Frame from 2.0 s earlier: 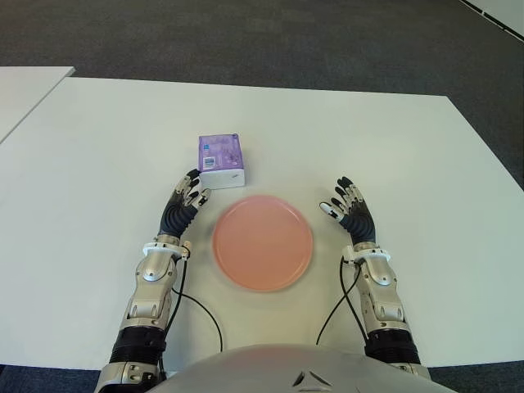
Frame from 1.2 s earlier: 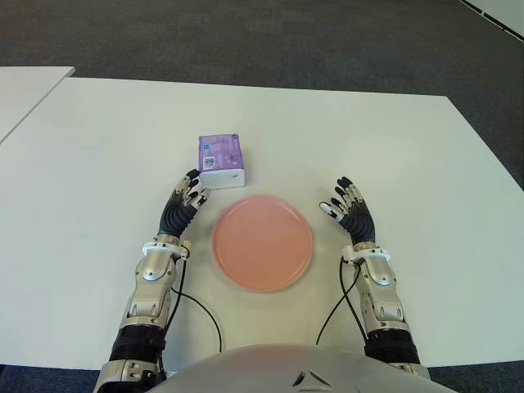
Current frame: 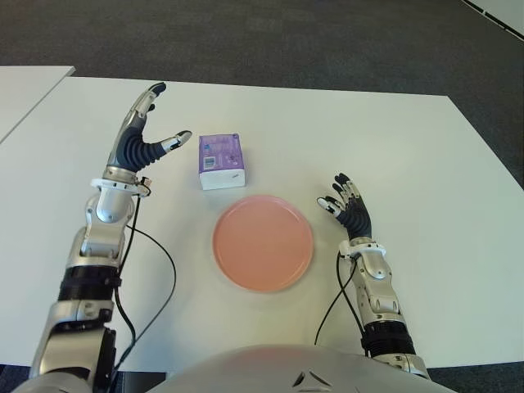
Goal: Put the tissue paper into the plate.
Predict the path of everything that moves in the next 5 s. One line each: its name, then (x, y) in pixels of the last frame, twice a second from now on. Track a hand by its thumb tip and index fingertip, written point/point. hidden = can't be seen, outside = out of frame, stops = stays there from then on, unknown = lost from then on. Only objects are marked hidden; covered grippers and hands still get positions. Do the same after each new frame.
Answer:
left robot hand: (191, 133)/(165, 84) (208, 112)/(189, 49) (234, 136)/(228, 86) (237, 150)/(235, 104) (240, 165)/(243, 121) (241, 169)/(246, 127) (235, 172)/(242, 129) (229, 174)/(237, 132) (225, 179)/(234, 138) (225, 185)/(235, 145) (226, 186)/(237, 147)

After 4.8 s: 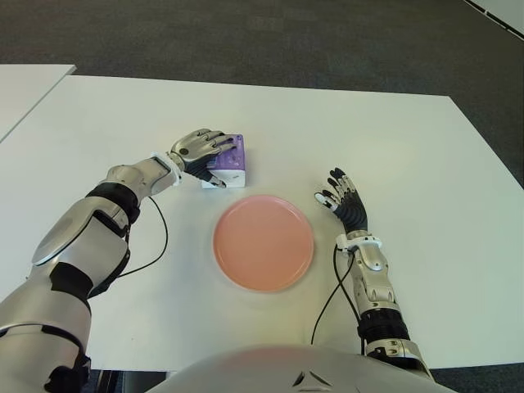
left robot hand: (226, 186)/(237, 147) (227, 186)/(238, 147) (228, 187)/(239, 147) (224, 186)/(236, 146) (219, 185)/(233, 145) (214, 184)/(230, 144) (211, 183)/(226, 144) (212, 184)/(225, 144) (214, 184)/(226, 144) (220, 186)/(229, 147) (222, 186)/(229, 149)

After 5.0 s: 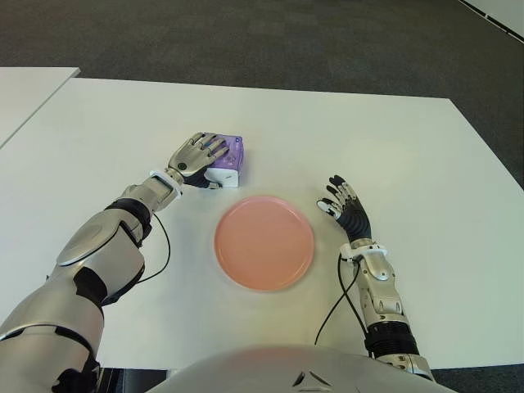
purple tissue pack: (222, 160) (222, 160) (222, 160) (221, 162) (220, 164) (220, 164) (219, 164) (215, 151) (215, 115) (216, 80) (250, 145)
left robot hand: (222, 186)/(229, 149) (223, 186)/(229, 149) (224, 185)/(230, 149) (224, 185)/(229, 150) (225, 185)/(229, 151) (227, 186)/(229, 152) (227, 185)/(227, 151) (226, 170)/(220, 133) (229, 139)/(217, 95) (232, 108)/(213, 56) (255, 173)/(253, 123)

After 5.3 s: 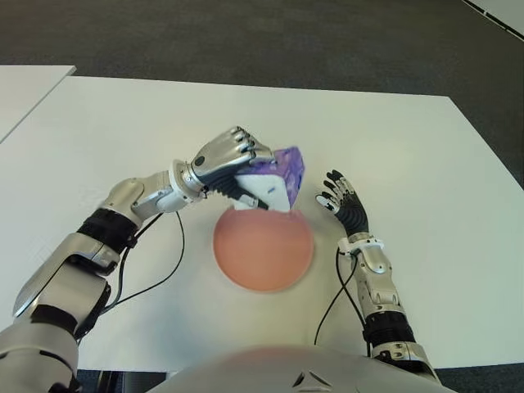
purple tissue pack: (269, 179) (260, 213) (259, 227) (261, 227) (275, 232) (277, 240) (277, 240) (277, 237) stops
left robot hand: (268, 207)/(275, 159) (260, 238)/(276, 194) (258, 251)/(280, 211) (260, 253)/(281, 214) (272, 259)/(290, 217) (265, 267)/(300, 218) (262, 265)/(300, 214) (261, 259)/(296, 208) (260, 253)/(292, 202) (244, 171)/(265, 115) (182, 83)/(202, 34)

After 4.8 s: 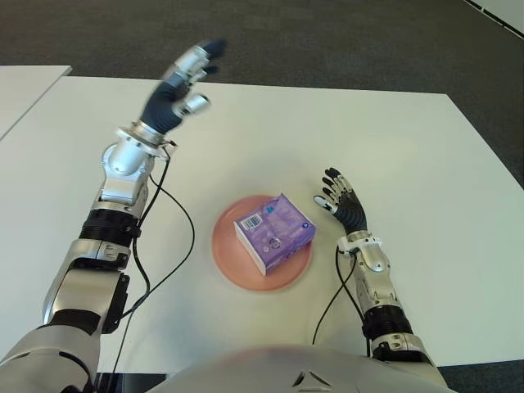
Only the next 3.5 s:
left robot hand: (207, 100)/(223, 43) (131, 51)/(162, 17) (110, 63)/(142, 34) (165, 122)/(175, 96) (220, 180)/(208, 159) (217, 177)/(204, 157) (213, 173)/(200, 155) (210, 170)/(197, 154)

